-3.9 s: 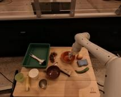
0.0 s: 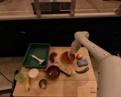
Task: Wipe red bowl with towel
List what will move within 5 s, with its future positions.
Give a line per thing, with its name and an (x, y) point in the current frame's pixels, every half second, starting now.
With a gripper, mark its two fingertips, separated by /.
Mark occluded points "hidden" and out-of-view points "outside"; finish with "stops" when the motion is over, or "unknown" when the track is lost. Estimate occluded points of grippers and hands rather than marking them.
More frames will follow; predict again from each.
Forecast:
small blue-gray towel: (69, 54) (65, 55) (69, 59) (68, 59) (66, 59) (64, 58) (68, 58) (71, 58) (69, 58) (68, 59) (70, 57)
robot's right gripper: (71, 54)/(70, 53) (67, 55)/(66, 55) (72, 59)/(71, 58) (73, 55)/(72, 54) (68, 55)/(67, 54) (67, 59)/(66, 58) (73, 59)/(72, 58) (72, 55)/(71, 54) (66, 56)/(65, 56) (69, 59)/(68, 58) (73, 58)/(72, 57)

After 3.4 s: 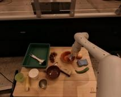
small blue-gray towel: (71, 57) (70, 58) (68, 59) (69, 58) (69, 56) (66, 54) stops
robot's right gripper: (72, 56)/(72, 55) (67, 56)/(66, 55) (67, 58)/(66, 58) (73, 58)/(72, 57) (70, 54)/(69, 53) (68, 55)/(67, 54) stops

